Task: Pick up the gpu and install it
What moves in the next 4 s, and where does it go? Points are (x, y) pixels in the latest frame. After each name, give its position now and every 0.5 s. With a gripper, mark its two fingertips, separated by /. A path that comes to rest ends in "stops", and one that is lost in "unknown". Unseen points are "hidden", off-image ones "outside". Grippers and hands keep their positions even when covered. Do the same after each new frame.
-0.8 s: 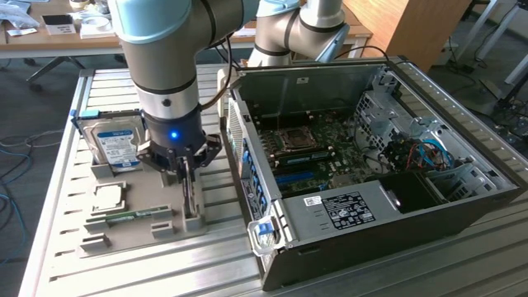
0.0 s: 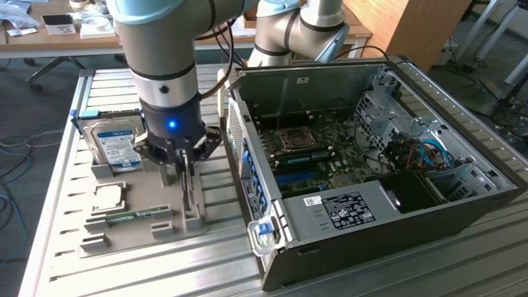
graphics card: (186, 180) (185, 174) (184, 168) (183, 162) (182, 156) (182, 151) (181, 146) (180, 141) (180, 139)
black two-finger gripper: (179, 174)/(191, 172) (178, 168)/(191, 166) (177, 161)/(190, 160) (176, 155)/(189, 154) (175, 149)/(188, 148) (174, 144)/(187, 143) (172, 139)/(187, 138) (171, 134)/(186, 133) (171, 131)/(186, 130)

